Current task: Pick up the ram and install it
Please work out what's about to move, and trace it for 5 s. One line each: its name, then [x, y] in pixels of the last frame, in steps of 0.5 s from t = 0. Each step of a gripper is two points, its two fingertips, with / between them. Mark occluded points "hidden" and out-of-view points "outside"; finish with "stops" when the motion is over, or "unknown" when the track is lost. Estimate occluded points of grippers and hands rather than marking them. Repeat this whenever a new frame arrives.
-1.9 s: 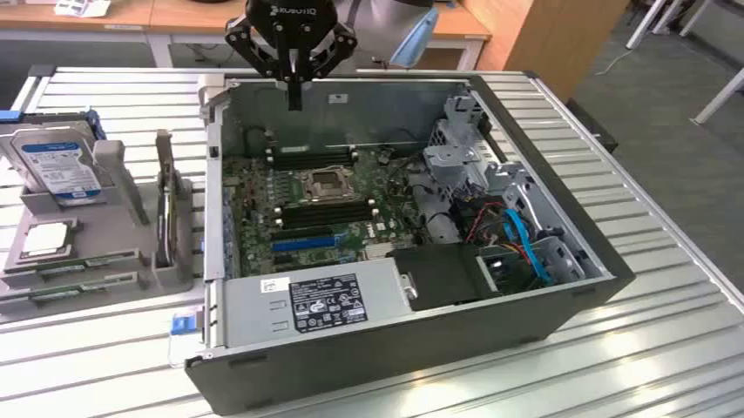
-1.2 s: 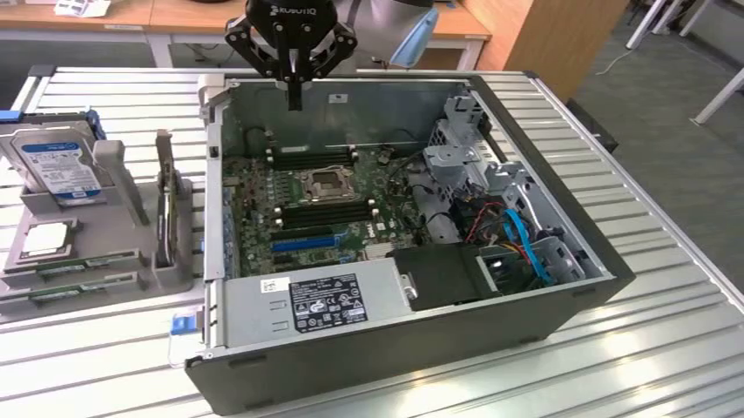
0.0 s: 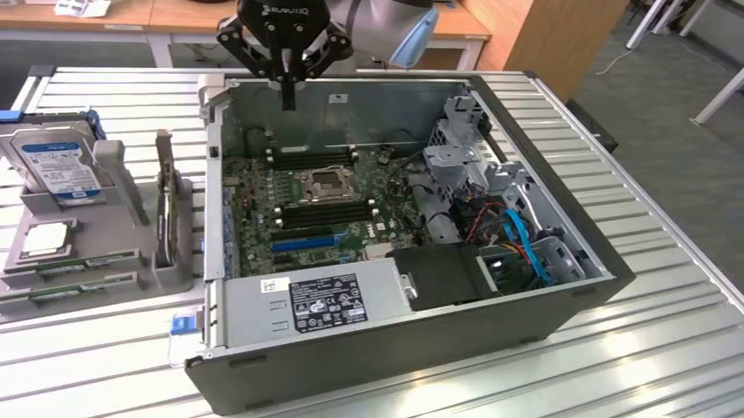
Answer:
gripper: [288, 107]/[288, 107] [277, 107]/[277, 107] [265, 107]/[265, 107] [253, 108]/[253, 108] [242, 108]/[241, 108] [230, 108]/[230, 108] [218, 108]/[218, 108] [206, 109]/[205, 109] [194, 109]/[194, 109] [183, 109]/[183, 109] [171, 110]/[171, 110]

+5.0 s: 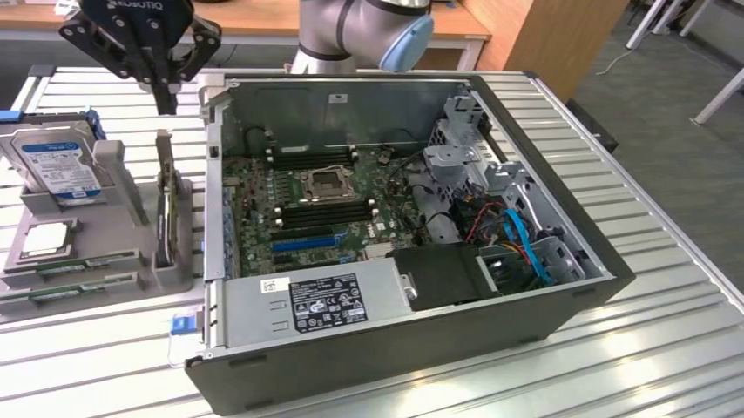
gripper: [171, 110]/[171, 110] [160, 110]/[160, 110] [149, 110]/[148, 110] [137, 111]/[137, 111] [131, 111]/[131, 111] [131, 111]/[131, 111] [131, 111]/[131, 111] [129, 111]/[129, 111] [117, 111]/[117, 111] [107, 111]/[106, 111] [99, 112]/[99, 112]

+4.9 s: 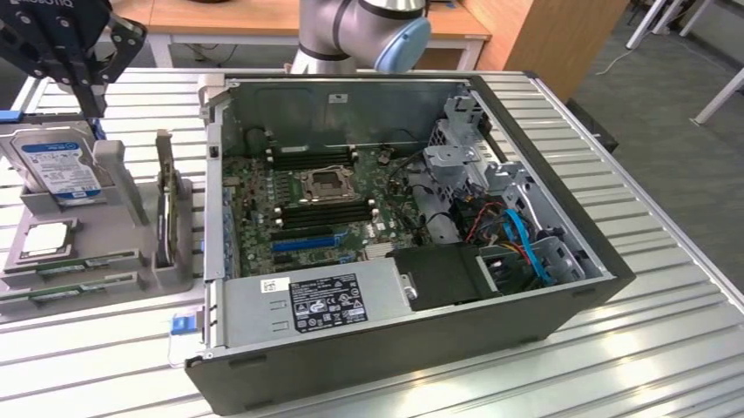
gripper: [101, 112]/[100, 112] [95, 112]/[94, 112] [88, 112]/[88, 112] [81, 112]/[80, 112] [74, 113]/[74, 113] [67, 113]/[66, 113] [60, 113]/[60, 113] [53, 113]/[53, 113] [47, 114]/[47, 114] [42, 114]/[42, 114] [35, 114]/[35, 114]

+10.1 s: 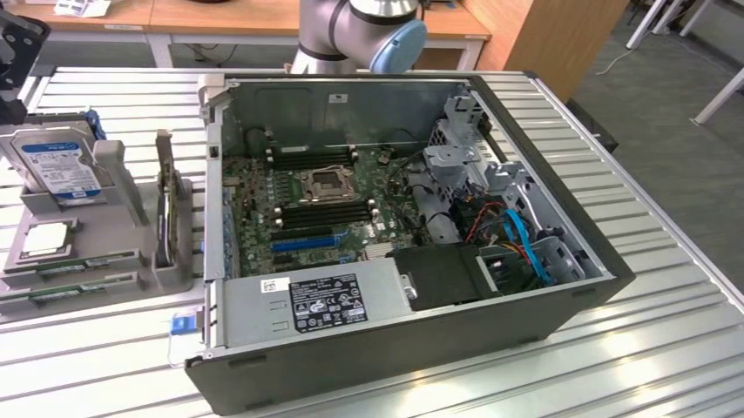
gripper: [21, 119]/[21, 119] [18, 125]/[18, 125] [17, 127]/[17, 127] stops

